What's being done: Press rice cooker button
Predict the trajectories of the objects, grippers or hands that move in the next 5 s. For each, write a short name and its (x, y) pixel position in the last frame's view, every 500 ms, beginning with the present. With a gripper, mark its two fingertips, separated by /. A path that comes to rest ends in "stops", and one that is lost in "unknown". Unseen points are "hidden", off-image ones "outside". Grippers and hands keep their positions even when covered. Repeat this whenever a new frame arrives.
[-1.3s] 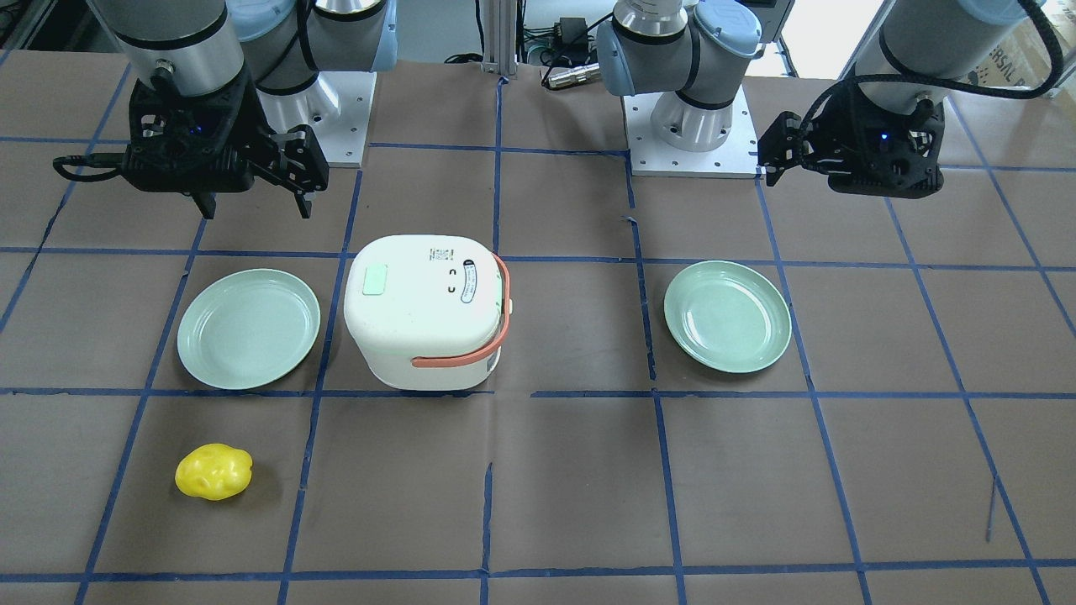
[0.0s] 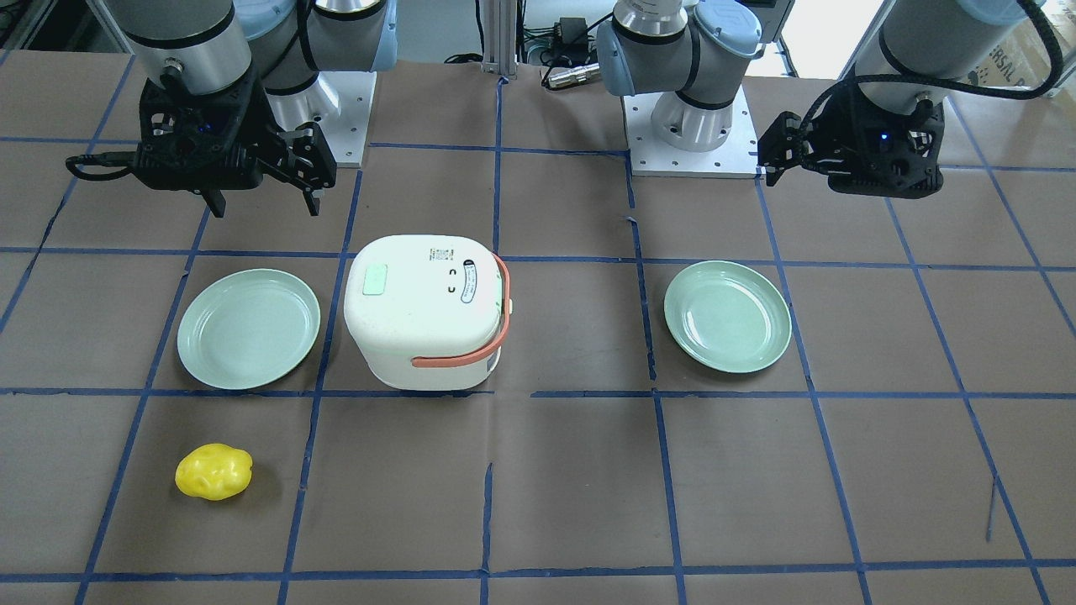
robot's right gripper: (311, 210)/(224, 213) (321, 211)/(234, 215) (372, 208)/(293, 218) (382, 256)/(324, 262) (356, 267)/(354, 268) (374, 263)/(373, 263) (375, 269)/(374, 269) (378, 276)/(377, 276) (376, 273)/(368, 273) (325, 236)/(263, 234) (309, 235)/(242, 234)

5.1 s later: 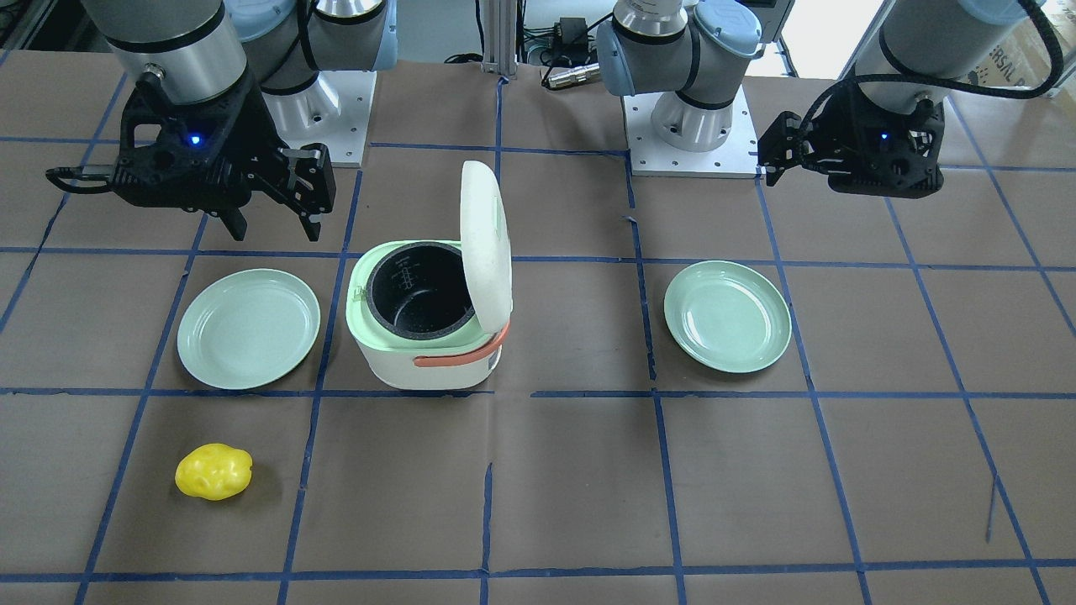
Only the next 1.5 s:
robot's right gripper: (313, 234)/(244, 235) (322, 231)/(250, 236) (334, 226)/(247, 233) (332, 226)/(245, 233)

